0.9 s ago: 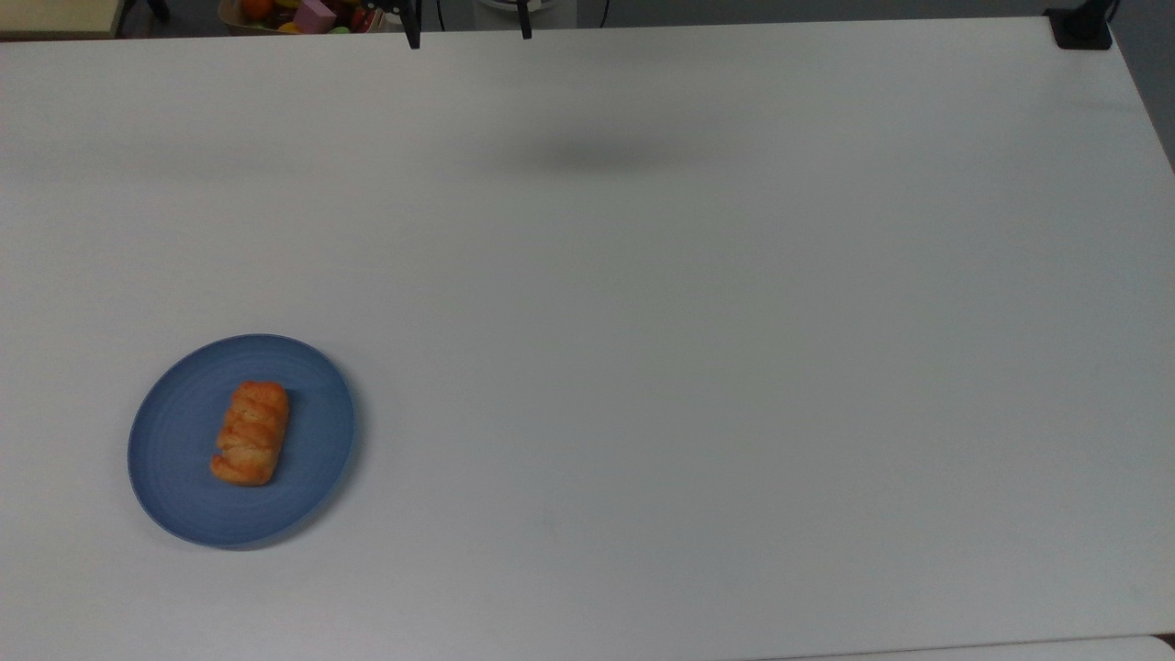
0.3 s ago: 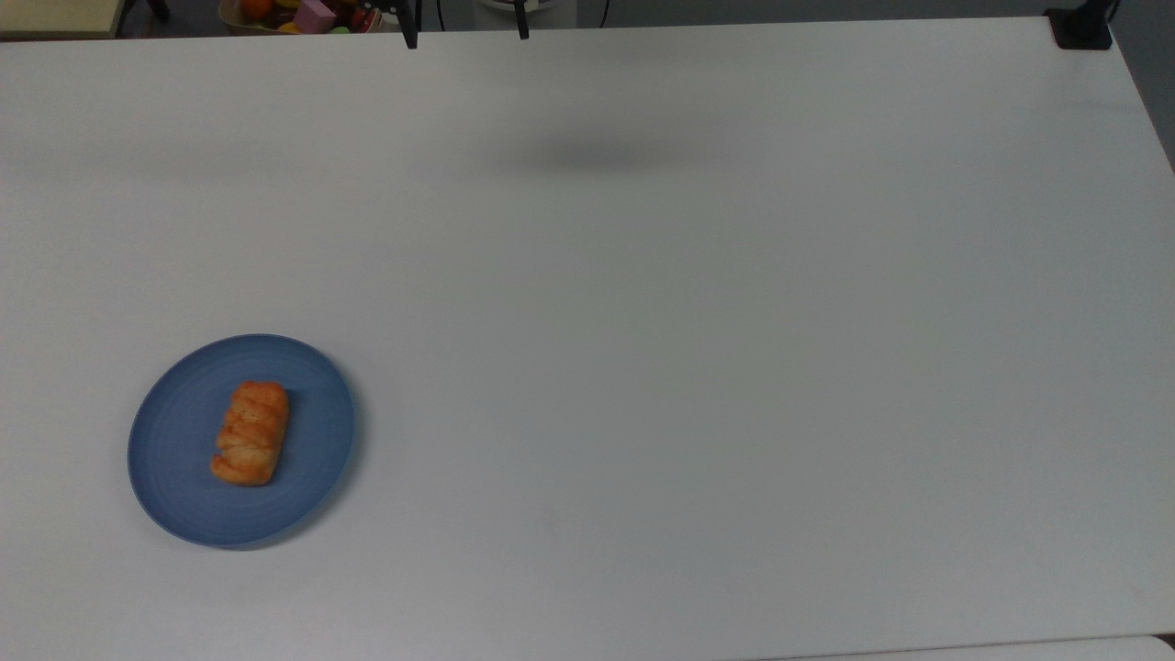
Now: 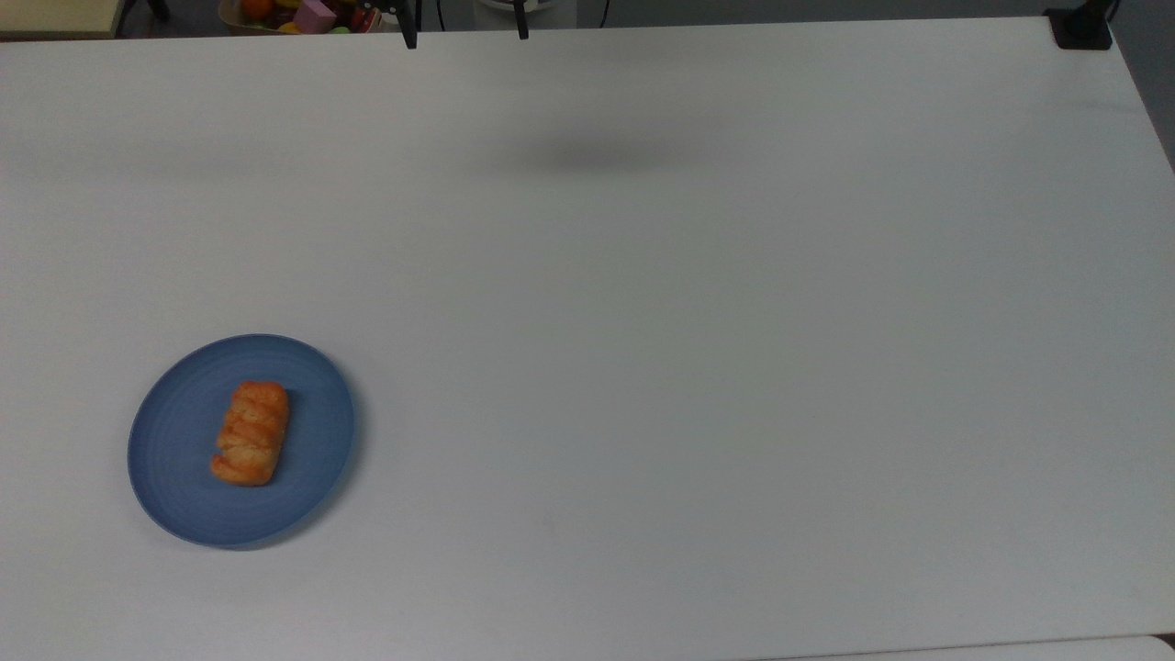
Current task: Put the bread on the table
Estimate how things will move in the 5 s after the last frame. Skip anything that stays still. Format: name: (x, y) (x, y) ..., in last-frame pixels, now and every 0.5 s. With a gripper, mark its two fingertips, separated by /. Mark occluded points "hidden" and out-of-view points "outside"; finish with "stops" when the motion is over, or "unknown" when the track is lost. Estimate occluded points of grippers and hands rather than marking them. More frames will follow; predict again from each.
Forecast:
golden bread pastry: (252, 433) (252, 433) (252, 433) (252, 433) (252, 433) (252, 433) (252, 433) (252, 433) (250, 435) (240, 432) (217, 365)
gripper: (416, 43)/(517, 34) (415, 43)/(516, 35) (395, 67)/(496, 60) (308, 129)/(413, 126) (232, 263)/(334, 269) (152, 324)/(248, 340) (181, 386)/(266, 405) (200, 411)/(279, 434) (224, 426)/(278, 441) (230, 430)/(263, 439) (196, 368)/(231, 378)

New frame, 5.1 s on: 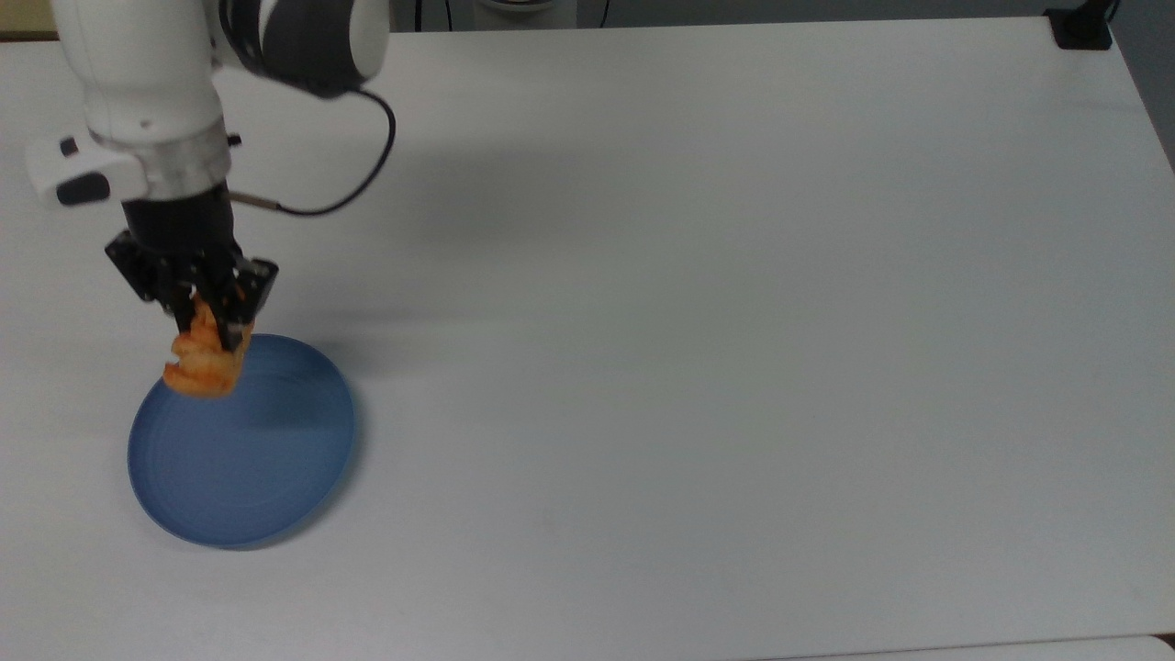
golden bread pastry: (211, 343) (165, 191) (107, 116) (112, 117) (114, 164) (123, 180) stops
gripper: (194, 333)/(230, 342) (149, 184)/(189, 187) (80, 114)/(118, 113) (93, 117)/(126, 116) (97, 166)/(129, 168) (106, 181)/(145, 184) (86, 178)/(162, 182) (91, 127)/(175, 136) (188, 27)/(272, 40) (362, 2)/(455, 11) (449, 13)/(550, 12)

